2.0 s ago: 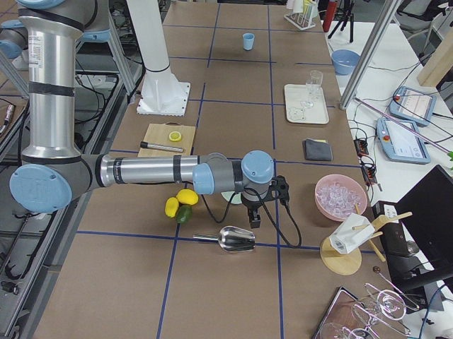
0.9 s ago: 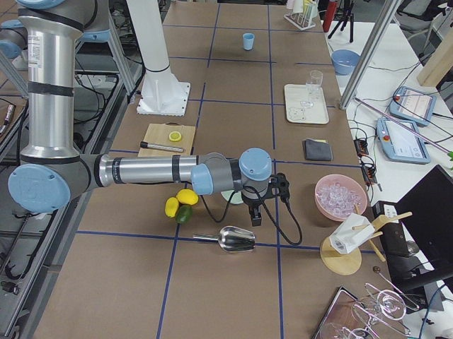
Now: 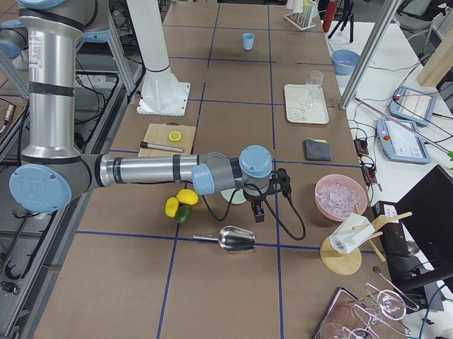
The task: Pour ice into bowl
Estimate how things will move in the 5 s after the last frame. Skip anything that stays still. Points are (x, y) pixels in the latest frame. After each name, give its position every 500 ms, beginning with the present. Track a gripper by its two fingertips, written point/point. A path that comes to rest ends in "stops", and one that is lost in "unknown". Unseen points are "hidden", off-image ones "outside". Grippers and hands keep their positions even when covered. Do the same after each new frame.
pale green bowl: (234, 193) (234, 193) (236, 193) (239, 187) (244, 175) (249, 163) (252, 144) (250, 112) (249, 80) (244, 82) (241, 83)
robot's left gripper: outside/(262, 0) (265, 0)/(261, 6) (265, 0)/(261, 6) (265, 0)/(261, 6) (265, 0)/(261, 6) (265, 0)/(261, 6) (265, 0)/(261, 6) (267, 0)/(262, 6) (268, 2)/(263, 7) (266, 12)/(261, 17) (260, 15)/(257, 21)
robot's right gripper: (252, 194)/(257, 217) (243, 189)/(246, 211) (234, 190)/(236, 208) (234, 194)/(235, 213) (237, 196)/(238, 206) (241, 189)/(241, 190) (253, 151)/(253, 152) (247, 110)/(247, 110) (240, 83)/(240, 84) (236, 87)/(235, 88) (243, 80)/(239, 88)

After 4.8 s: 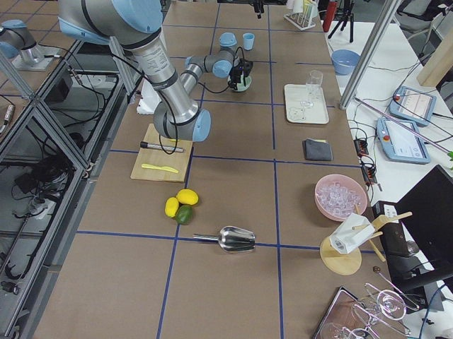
robot's left gripper: (263, 13)/(260, 18) (254, 18)/(252, 24) (247, 24)/(247, 30) (243, 26)/(243, 33) (242, 28)/(241, 36) (242, 33)/(241, 41) (243, 39)/(242, 46) (244, 40)/(243, 48) (248, 40)/(247, 47) (250, 39)/(250, 46) (252, 39)/(252, 47)
robot's right gripper: (238, 85)/(236, 89) (251, 79)/(244, 92) (256, 84)/(249, 98) (256, 87)/(250, 100) (258, 88)/(251, 102) (258, 89)/(251, 103) (259, 89)/(252, 103) stops

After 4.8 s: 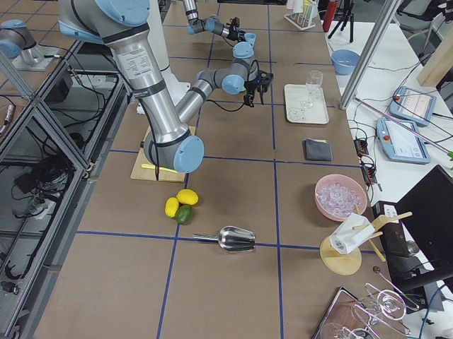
robot's left gripper: (251, 38)/(252, 46) (254, 40)/(254, 47) (257, 38)/(257, 43) (258, 34)/(257, 40) (258, 39)/(255, 45) (256, 48)/(251, 57) (252, 54)/(246, 63) (250, 61)/(244, 69) stops

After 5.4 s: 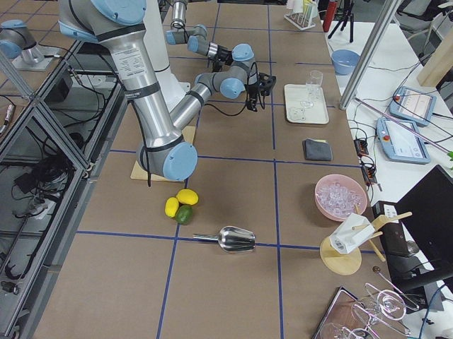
robot's left gripper: (248, 60)/(243, 65) (247, 57)/(242, 66) (245, 55)/(241, 65) (244, 53)/(243, 61) (246, 44)/(245, 51) (247, 38)/(247, 44) (247, 39)/(247, 45) (246, 41)/(247, 46) (246, 40)/(247, 45) (245, 37)/(246, 44) (243, 36)/(244, 43)

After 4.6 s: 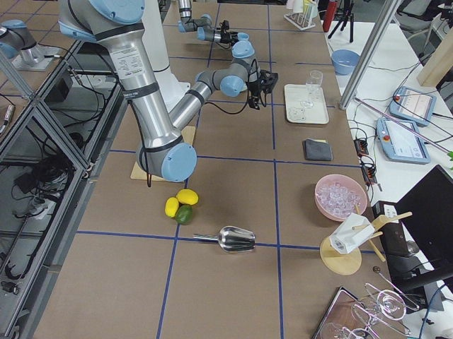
robot's left gripper: (245, 37)/(246, 44) (243, 36)/(244, 44) (239, 40)/(239, 49) (236, 38)/(235, 46) (232, 37)/(228, 45) (235, 27)/(229, 35) (243, 15)/(235, 24) (252, 13)/(245, 21) stops
robot's right gripper: (266, 94)/(258, 109) (265, 92)/(258, 107) (266, 92)/(258, 107) (264, 92)/(257, 107) (264, 93)/(257, 108) (264, 93)/(257, 108) (256, 87)/(249, 102) (247, 82)/(240, 95) (240, 83)/(234, 95) (239, 84)/(233, 95) (237, 88)/(236, 90)

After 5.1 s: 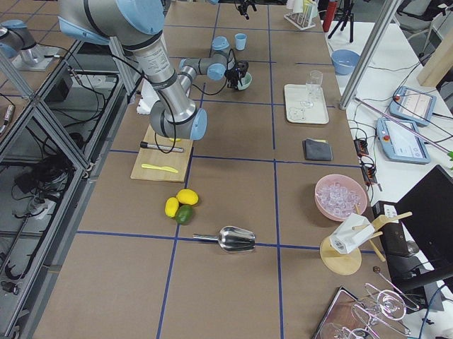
pale green bowl: (242, 81) (246, 95) (248, 110) (244, 130) (241, 150) (239, 167) hidden hidden hidden (235, 164) (235, 164)
robot's left gripper: (255, 11)/(248, 19) (255, 11)/(248, 19) (256, 11)/(248, 19) (256, 11)/(249, 19) (256, 11)/(248, 19) (256, 11)/(248, 19) (256, 11)/(249, 19) (261, 7)/(255, 14) outside/(263, 5) outside/(255, 4) outside/(257, 1)
robot's right gripper: (237, 88)/(237, 88) (242, 92)/(242, 93) (242, 124)/(242, 124) (241, 162)/(240, 163) (239, 175)/(239, 176) (237, 171)/(236, 179) (247, 166)/(242, 184) (256, 178)/(252, 199) (263, 196)/(264, 220) (260, 199)/(262, 223) (254, 203)/(256, 227)

